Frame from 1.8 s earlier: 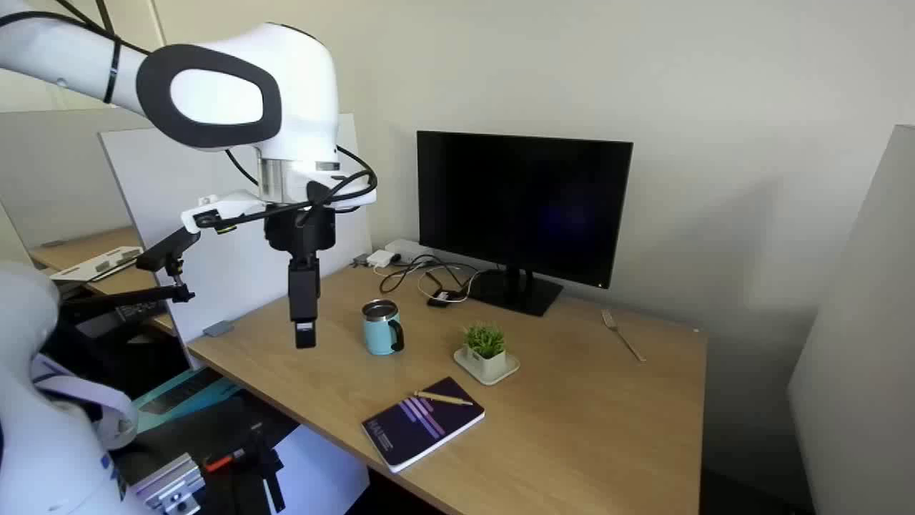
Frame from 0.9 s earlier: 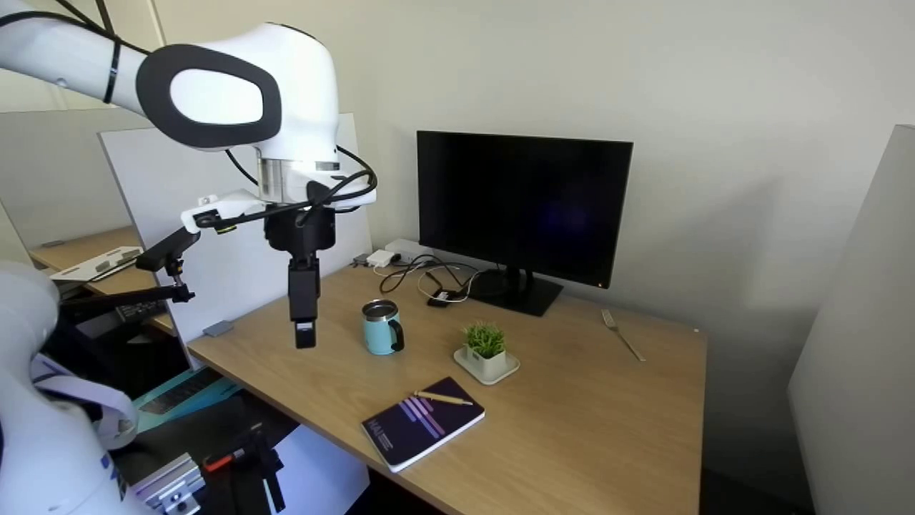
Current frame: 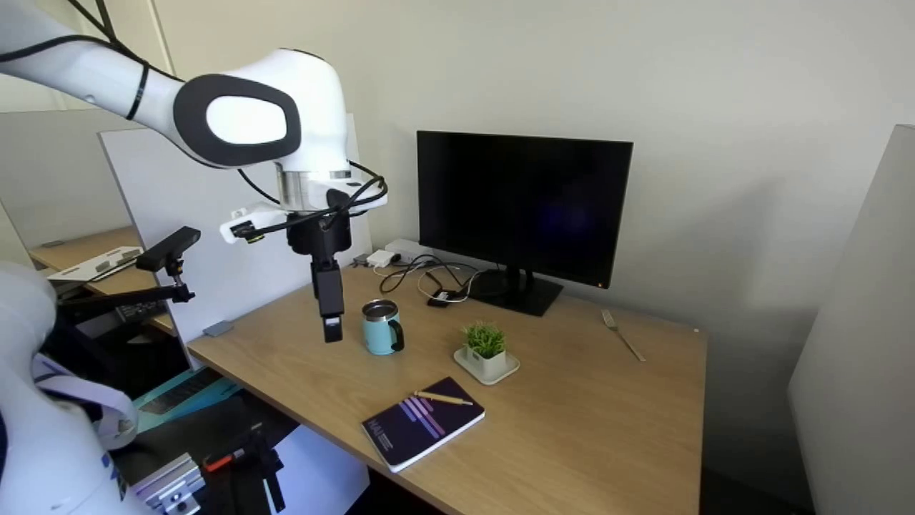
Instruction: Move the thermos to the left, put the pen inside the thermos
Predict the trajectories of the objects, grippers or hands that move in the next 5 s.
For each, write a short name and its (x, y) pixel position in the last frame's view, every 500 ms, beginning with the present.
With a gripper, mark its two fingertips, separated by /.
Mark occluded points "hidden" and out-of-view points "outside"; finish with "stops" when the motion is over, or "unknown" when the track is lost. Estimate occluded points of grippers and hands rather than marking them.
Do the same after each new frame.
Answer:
gripper: (336, 338)/(329, 315) (360, 331)/(348, 312) (378, 319)/(360, 305) (396, 324)/(376, 312) (404, 311)/(382, 301) (394, 308)/(364, 303) (404, 299)/(371, 297) (410, 303)/(377, 303) (400, 311)/(367, 311) (402, 323)/(368, 323) (400, 327)/(366, 328)

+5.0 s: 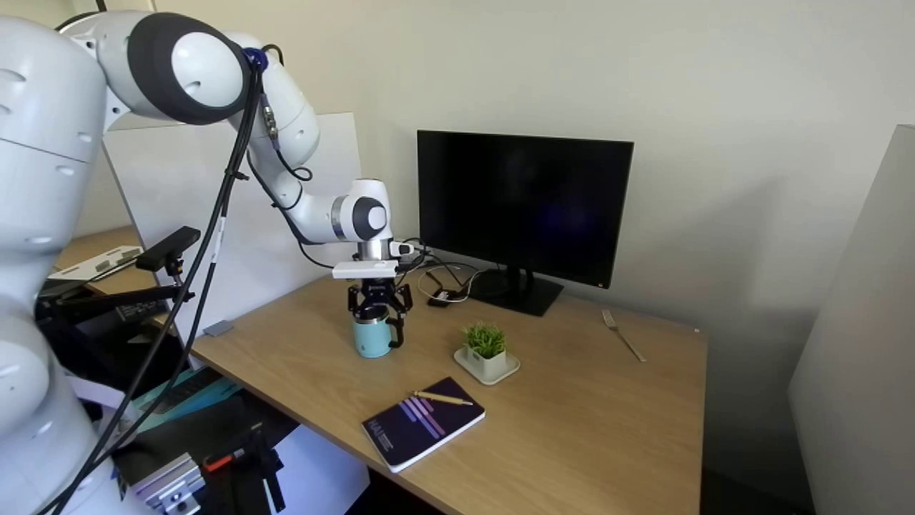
light blue thermos mug with black handle: (375, 330) (375, 330) (373, 330) (376, 333) (380, 335) (387, 337) (395, 333) (388, 324) (371, 327) (351, 335) (346, 342)
gripper: (400, 327)/(366, 328) (401, 320)/(367, 323) (396, 316)/(364, 320) (387, 323)/(372, 325) (385, 324)/(381, 324) (403, 336)/(401, 336) (402, 333)/(400, 332) (390, 322)/(390, 320) (367, 326)/(368, 325) (340, 338)/(341, 337) (337, 346)/(338, 344)

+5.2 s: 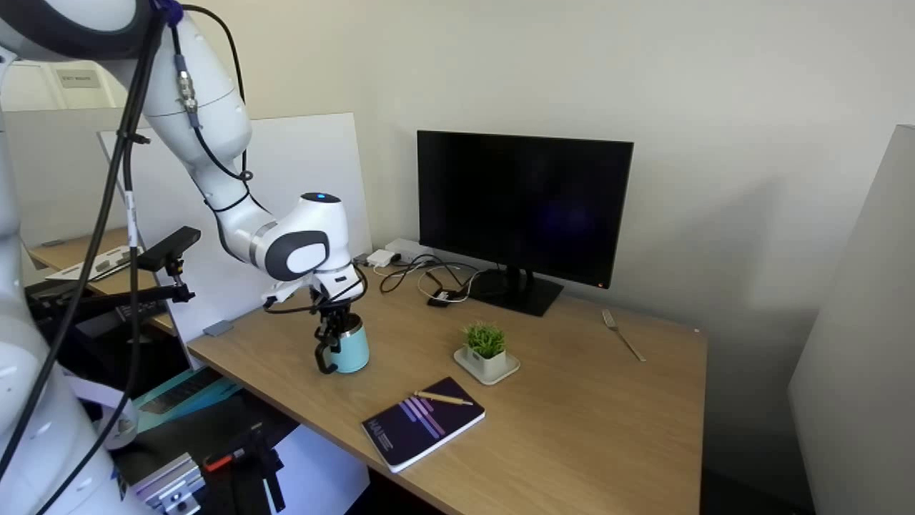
gripper: (337, 351)/(338, 348) (336, 350)/(338, 347) (330, 359)/(339, 341) (328, 335)/(337, 312) (315, 318)/(318, 298) (337, 327)/(325, 308) (384, 323)/(371, 303) (409, 332)/(404, 309) (413, 358)/(411, 332) (415, 374)/(417, 347) (428, 379)/(431, 351)

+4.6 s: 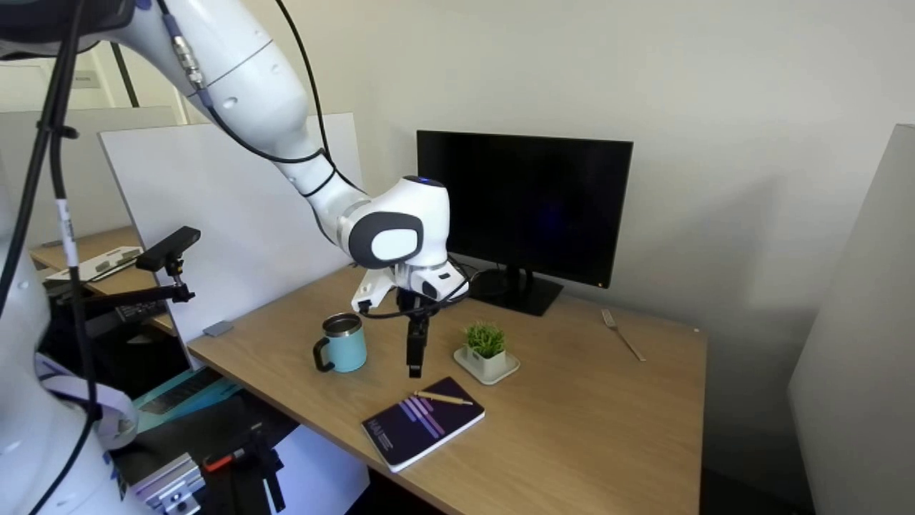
tan wooden pen: (443, 398) (443, 398) (443, 398) (443, 398) (443, 398) (443, 398) (443, 398) (444, 397) (445, 396) (441, 385) (425, 352)
gripper: (417, 376)/(420, 348) (429, 380)/(434, 352) (430, 381)/(435, 353) (431, 392)/(437, 363) (438, 399)/(444, 370) (439, 404)/(446, 375) (439, 409)/(447, 381) (442, 407)/(447, 390) (445, 400)/(446, 397) (449, 396)/(450, 393) (429, 355)/(430, 352)

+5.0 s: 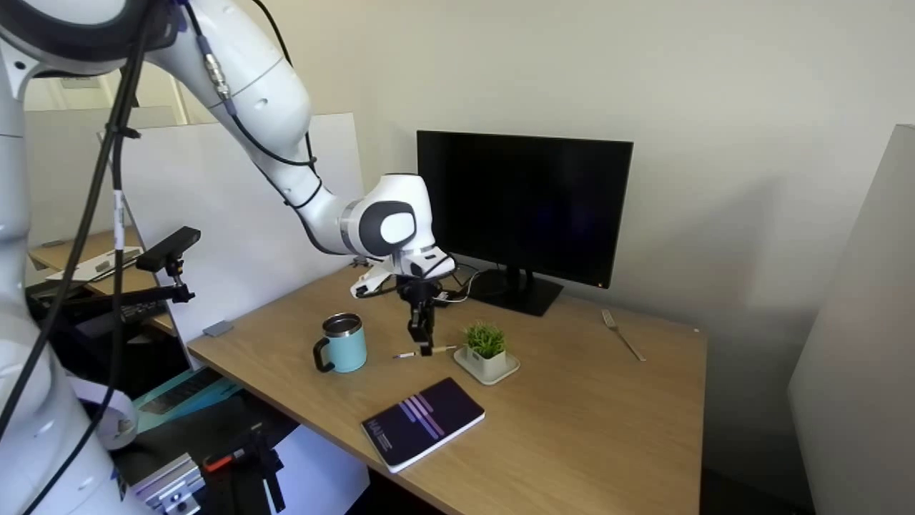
tan wooden pen: (425, 352) (390, 333) (355, 314) (324, 303) (335, 303) (347, 302) (350, 308) (351, 310) (350, 311) stops
gripper: (429, 355)/(430, 352) (400, 314)/(401, 312) (366, 298)/(367, 296) (326, 303)/(328, 301) (335, 291)/(336, 290) (349, 299)/(350, 298) (353, 308)/(354, 307) (354, 312)/(355, 311) stops

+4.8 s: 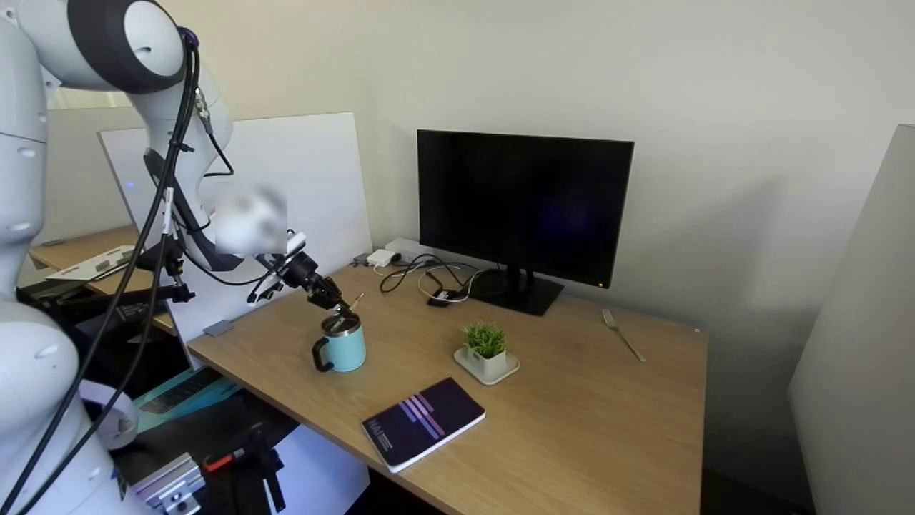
tan wooden pen: (346, 313) (345, 320) (345, 327) stops
gripper: (347, 315)/(348, 313) (350, 315)/(350, 313) (352, 316)/(353, 315) (350, 319)/(353, 315) (348, 308)/(354, 296) (342, 290)/(350, 277) (340, 284)/(348, 271) (347, 289)/(352, 273) (351, 299)/(357, 280) (353, 302)/(348, 281) (379, 320)/(362, 299)

